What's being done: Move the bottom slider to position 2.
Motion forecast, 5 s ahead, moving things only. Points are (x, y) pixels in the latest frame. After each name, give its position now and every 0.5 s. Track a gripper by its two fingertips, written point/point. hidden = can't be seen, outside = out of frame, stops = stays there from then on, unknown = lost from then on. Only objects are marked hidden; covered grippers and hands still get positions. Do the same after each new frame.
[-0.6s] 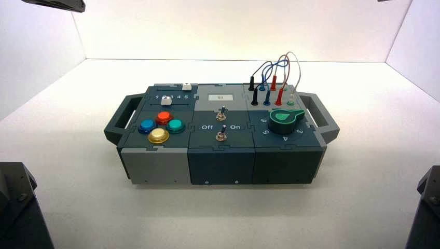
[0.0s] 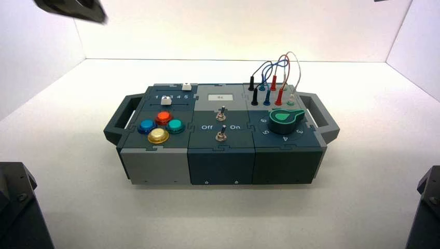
robot's left gripper: (91, 19)/(91, 19) (134, 65)/(134, 65) (162, 80)/(162, 80) (178, 92)/(178, 92) (177, 97)/(177, 97) (173, 96)/(173, 96) (172, 96)/(172, 96) (172, 96)/(172, 96) (170, 96)/(170, 96) (170, 96)/(170, 96) (174, 90)/(174, 90)

